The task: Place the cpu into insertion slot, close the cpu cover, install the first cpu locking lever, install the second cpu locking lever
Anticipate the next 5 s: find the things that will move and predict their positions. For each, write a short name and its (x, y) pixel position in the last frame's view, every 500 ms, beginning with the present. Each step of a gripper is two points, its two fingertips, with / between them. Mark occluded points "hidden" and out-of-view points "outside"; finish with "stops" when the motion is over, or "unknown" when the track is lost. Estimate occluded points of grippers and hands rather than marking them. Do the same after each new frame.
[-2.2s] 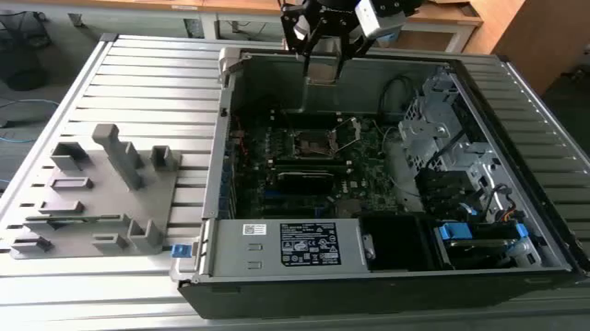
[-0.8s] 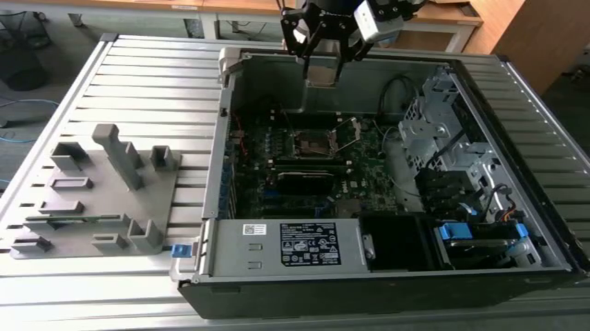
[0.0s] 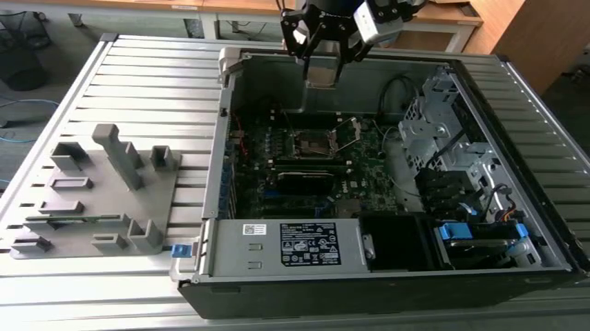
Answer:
square CPU chip: (321, 77) (321, 79) (320, 81) (320, 83) (320, 84) (320, 85) (321, 87) (321, 89) stops
gripper: (330, 93)/(305, 92) (330, 94)/(305, 93) (330, 96)/(305, 95) (330, 98)/(305, 97) (329, 99)/(305, 98) (330, 100)/(306, 100) (331, 102)/(306, 101) (330, 104)/(306, 104) stops

